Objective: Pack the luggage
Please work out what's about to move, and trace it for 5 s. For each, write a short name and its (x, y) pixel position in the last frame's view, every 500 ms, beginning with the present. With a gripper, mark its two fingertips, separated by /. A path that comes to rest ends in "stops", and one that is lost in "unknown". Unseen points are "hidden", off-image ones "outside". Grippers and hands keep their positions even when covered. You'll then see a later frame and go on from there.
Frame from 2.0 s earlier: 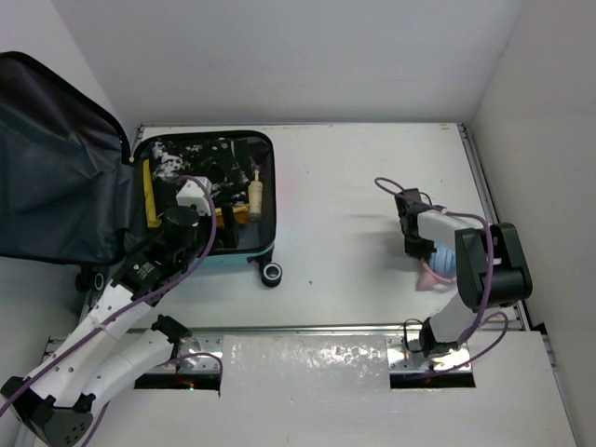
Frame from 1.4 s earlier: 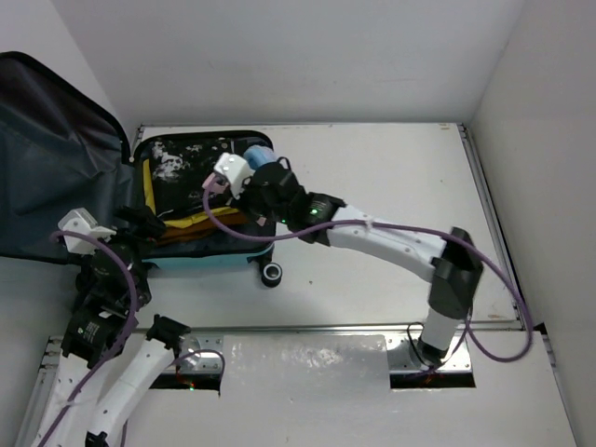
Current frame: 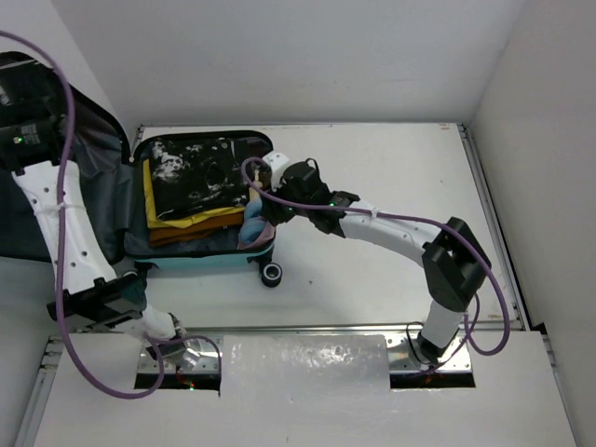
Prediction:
pink and blue headphones: (257, 224) (245, 226) (231, 223) (224, 222) (223, 222) (223, 222) (227, 220) hidden hidden hidden hidden
pink and teal suitcase: (132, 177) (132, 177) (132, 177) (132, 177) (132, 177) (132, 177) (136, 170) (167, 179) (199, 194) (216, 191) (252, 185)
robot's left gripper: (7, 157)/(37, 120) (11, 171)/(43, 128) (47, 168)/(81, 133) (2, 146)/(41, 106) outside outside outside (173, 88)/(184, 88) (231, 114)/(267, 111) (69, 203)/(90, 175) (144, 221)/(160, 197)
robot's right gripper: (262, 212)/(272, 204) (261, 218)/(270, 213) (176, 233)/(187, 225) (191, 247)/(212, 230) (248, 214)/(268, 195) (252, 227)/(272, 211) (255, 230)/(275, 214) (316, 200)/(341, 198) (338, 211)/(363, 214) (283, 241)/(308, 241) (295, 158)/(317, 164)

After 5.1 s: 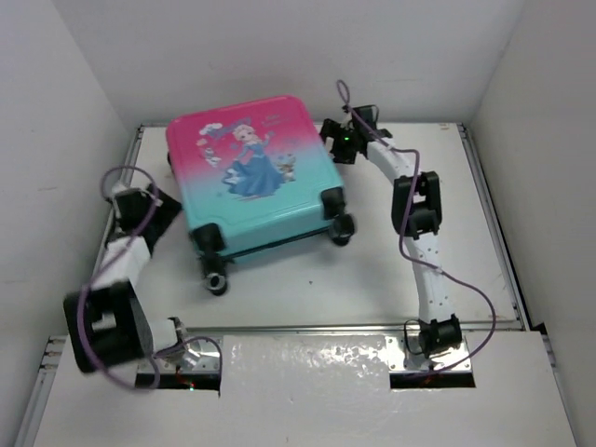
pink and teal suitcase: (257, 184) (306, 202) (301, 200) (297, 199) (288, 187) (283, 180) (283, 181) (281, 178) (279, 162) (278, 146) (277, 146)
robot's left gripper: (167, 227)/(184, 204) (173, 201)/(202, 183) (172, 135)/(198, 119) (222, 181)/(238, 165) (208, 182)/(224, 165) (184, 202)/(203, 177) (174, 190)/(198, 169) (182, 223)/(207, 207) (188, 226)/(214, 213) (195, 231)/(221, 221) (218, 233)/(246, 222)
robot's right gripper: (307, 155)/(328, 162) (411, 97)/(442, 112) (405, 235)/(440, 246) (380, 225)/(410, 230) (361, 165)/(389, 166) (365, 177)/(395, 183) (363, 210)/(393, 212) (331, 252)/(352, 244) (305, 251)/(323, 246) (348, 179)/(373, 177) (316, 238)/(331, 232)

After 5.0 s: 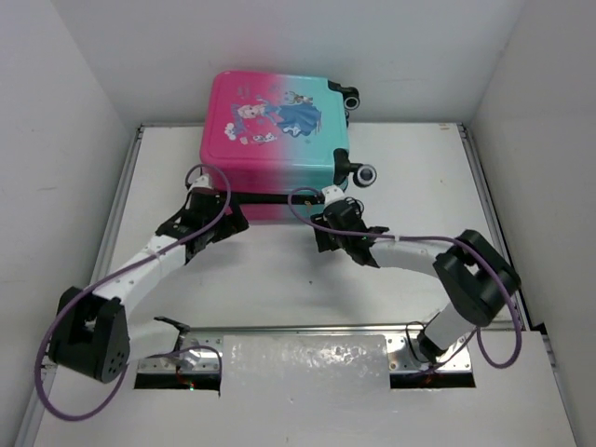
pink and teal suitcase: (277, 146) (277, 146) (278, 144) (279, 143) (284, 139) (286, 137) stops
robot's left gripper: (218, 233)/(246, 222) (232, 205)/(243, 202) (240, 205)/(241, 204) (242, 201)/(243, 201) (245, 197)/(246, 197) (246, 194)/(247, 194) stops
robot's right gripper: (316, 238)/(331, 232) (300, 217)/(315, 212) (302, 208)/(309, 206) (324, 202)/(325, 202) (339, 196)/(340, 196) (343, 194)/(343, 194) (347, 193)/(348, 192) (408, 158)/(409, 158) (400, 153)/(414, 157) (344, 189)/(363, 186) (334, 197)/(342, 195)

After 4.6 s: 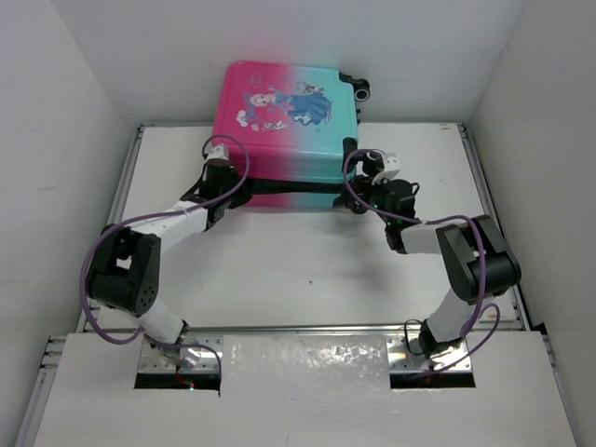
pink and teal suitcase: (288, 136) (288, 136) (288, 136) (289, 136) (289, 137) (287, 138) (270, 151) (265, 155) stops
robot's left gripper: (249, 193)/(250, 193) (250, 194)/(251, 193) (250, 193)/(251, 193) (250, 193)/(251, 193) (250, 193)/(251, 193) (238, 206)/(268, 197) (246, 206)/(281, 198) (237, 214)/(272, 206) (254, 192)/(289, 185) (251, 203)/(287, 206) (247, 208)/(283, 215)
robot's right gripper: (340, 189)/(359, 186) (336, 197)/(341, 195) (342, 196)/(343, 196) (354, 190)/(355, 189) (375, 154)/(375, 154) (363, 145)/(371, 145) (309, 199)/(316, 192) (305, 251)/(320, 242) (335, 200)/(355, 204) (343, 145)/(361, 139) (345, 151)/(356, 144)

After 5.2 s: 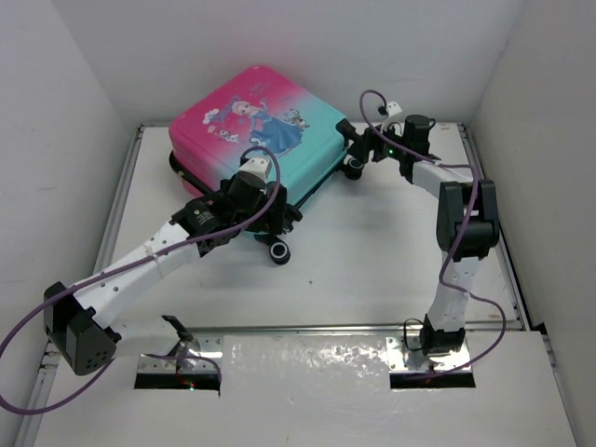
robot's left gripper: (246, 212)/(282, 219) (243, 213)/(279, 219) (243, 213)/(279, 215) (255, 212)/(288, 201) (245, 211)/(276, 193) (201, 202)/(231, 179) (219, 211)/(251, 193) (238, 213)/(269, 199) (258, 208)/(288, 197) (306, 187)/(338, 169) (301, 205)/(329, 183)
robot's right gripper: (347, 150)/(360, 144) (330, 100)/(331, 100) (332, 150)/(354, 139) (288, 244)/(301, 232) (275, 234)/(286, 225) (276, 230)/(277, 229) (285, 232)/(285, 231) (296, 220)/(296, 220) (306, 211)/(307, 212) stops

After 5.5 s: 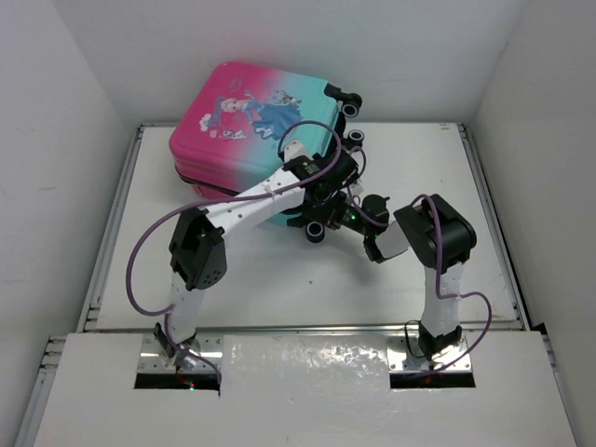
pink and teal suitcase: (264, 146) (263, 146) (257, 146) (256, 146) (256, 146) (255, 146) (255, 146) (254, 146) stops
robot's left gripper: (308, 199)/(324, 186) (306, 192)/(319, 181) (291, 202)/(306, 193) (292, 206)/(308, 199) (292, 206)/(308, 200) (291, 206)/(307, 200) (290, 207)/(306, 201) (287, 207)/(303, 202) (286, 208)/(302, 203) (284, 207)/(300, 202) (280, 211)/(296, 206)
robot's right gripper: (305, 211)/(305, 211) (310, 204)/(310, 204) (330, 159)/(332, 162) (296, 221)/(303, 214) (289, 219)/(297, 212) (288, 213)/(292, 210) (290, 211)/(290, 211) (300, 191)/(303, 189) (283, 225)/(293, 214) (280, 215)/(284, 212) (275, 212)/(275, 212)

